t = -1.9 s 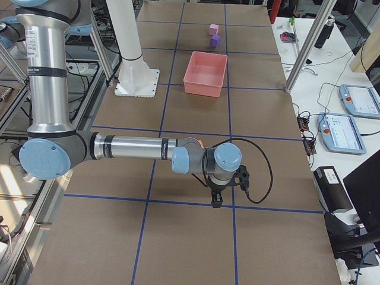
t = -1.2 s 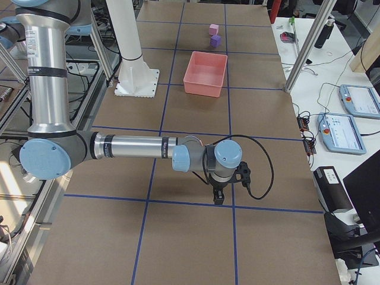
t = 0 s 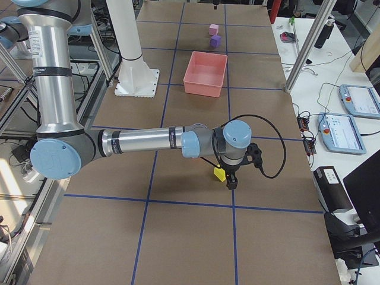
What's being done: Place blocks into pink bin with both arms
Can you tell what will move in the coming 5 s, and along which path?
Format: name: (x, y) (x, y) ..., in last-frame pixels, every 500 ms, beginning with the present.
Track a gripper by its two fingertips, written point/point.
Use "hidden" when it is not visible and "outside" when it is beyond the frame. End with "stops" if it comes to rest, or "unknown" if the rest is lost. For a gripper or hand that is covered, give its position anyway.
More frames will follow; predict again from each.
pink block: (214, 30) (214, 30) (214, 30) (214, 30) (214, 30) (214, 30) (214, 28) (214, 26) (215, 22) (216, 18) (217, 14)
robot's left gripper: (215, 6)/(214, 10) (214, 16)/(212, 21) (214, 19)/(211, 25) (212, 24)/(210, 29) (212, 24)/(210, 30) (213, 25)/(210, 31) (214, 27)/(212, 32) (213, 26)/(212, 30) (216, 16)/(215, 19) (217, 10)/(217, 13) (216, 13)/(217, 16)
robot's right gripper: (224, 165)/(229, 185) (223, 164)/(228, 185) (223, 164)/(227, 184) (223, 165)/(227, 185) (223, 166)/(227, 186) (223, 166)/(227, 186) (224, 165)/(227, 185) (225, 162)/(229, 182) (228, 154)/(233, 173) (226, 153)/(235, 167) (224, 154)/(235, 166)

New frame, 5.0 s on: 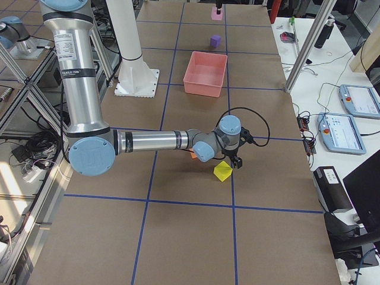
pink block: (217, 14) (216, 16) (216, 17) (216, 17) (213, 25) (208, 41) (203, 57) hidden hidden (203, 80) (203, 80)
yellow block: (223, 172) (223, 172) (223, 172) (222, 171) (224, 163) (228, 150) (232, 137) (233, 123) (227, 103) (216, 80) (208, 71)
robot's left gripper: (216, 13)/(217, 16) (215, 15)/(216, 18) (215, 16)/(216, 19) (215, 16)/(216, 19) (214, 18)/(215, 21) (204, 34)/(205, 37) (198, 55)/(199, 59) (202, 63)/(203, 69) (205, 46)/(206, 54) (215, 26)/(213, 34) (220, 22)/(215, 29)
robot's right gripper: (224, 154)/(235, 166) (221, 158)/(233, 170) (220, 162)/(232, 175) (219, 164)/(230, 177) (221, 161)/(228, 171) (231, 151)/(237, 161) (235, 132)/(241, 142) (233, 116)/(238, 127) (227, 97)/(231, 107) (217, 74)/(218, 84) (207, 61)/(207, 70)

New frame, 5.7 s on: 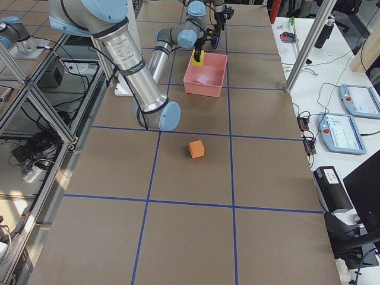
purple block: (216, 41) (216, 41) (216, 41) (216, 41) (216, 41) (216, 41) hidden hidden hidden (214, 31) (215, 38)
yellow block: (198, 58) (197, 60) (196, 61) (196, 62) (197, 61) (198, 62) (200, 62) (201, 66) (203, 70) (204, 72) hidden
robot's left gripper: (221, 31)/(217, 38) (221, 33)/(217, 39) (220, 33)/(217, 40) (219, 34)/(216, 41) (218, 36)/(215, 43) (216, 38)/(213, 44) (214, 38)/(211, 44) (211, 41)/(209, 44) (209, 35)/(207, 38) (212, 23)/(211, 27) (207, 36)/(207, 40)
robot's right gripper: (200, 54)/(198, 62) (198, 57)/(197, 64) (198, 58)/(197, 65) (198, 58)/(197, 65) (199, 58)/(198, 65) (200, 59)/(198, 66) (201, 59)/(200, 65) (203, 59)/(202, 66) (204, 53)/(202, 64) (205, 59)/(203, 69) (203, 80)/(205, 90)

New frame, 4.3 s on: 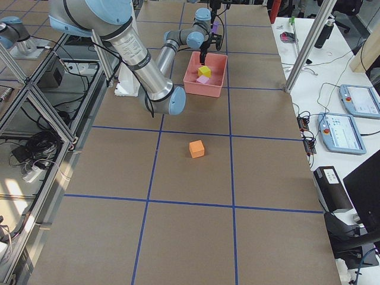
purple block: (213, 28) (215, 36) (216, 43) (217, 51) (217, 61) (217, 70) stops
robot's left gripper: (211, 26)/(209, 30) (208, 28)/(208, 32) (210, 46)/(210, 50) (214, 50)/(214, 54) (216, 49)/(216, 55) (217, 48)/(217, 54) stops
robot's right gripper: (205, 55)/(203, 65) (204, 70)/(204, 81) (203, 94)/(207, 104) (202, 114)/(208, 125) (200, 130)/(206, 142) (200, 135)/(206, 147) (199, 140)/(206, 152) (198, 141)/(204, 154) (196, 138)/(202, 151) (195, 138)/(200, 151) (196, 140)/(199, 149)

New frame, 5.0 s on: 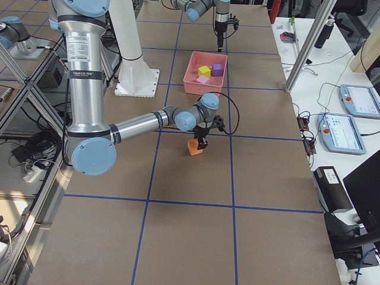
orange block: (195, 147) (200, 117) (206, 88) (210, 68) (212, 72) (214, 76) (216, 78) stops
robot's left gripper: (218, 46)/(218, 53) (221, 40)/(221, 47) (225, 23)/(222, 29) (227, 11)/(224, 18) (227, 10)/(223, 16) (226, 10)/(222, 16) (226, 5)/(223, 11) outside/(221, 7) outside outside outside
robot's right gripper: (196, 140)/(199, 149) (203, 121)/(206, 131) (217, 77)/(218, 86) (209, 60)/(209, 67) (210, 56)/(209, 62) (210, 52)/(210, 62) (215, 60)/(216, 71) (222, 83)/(226, 96) (228, 120)/(231, 136) (215, 156)/(217, 175) (213, 172)/(211, 192)

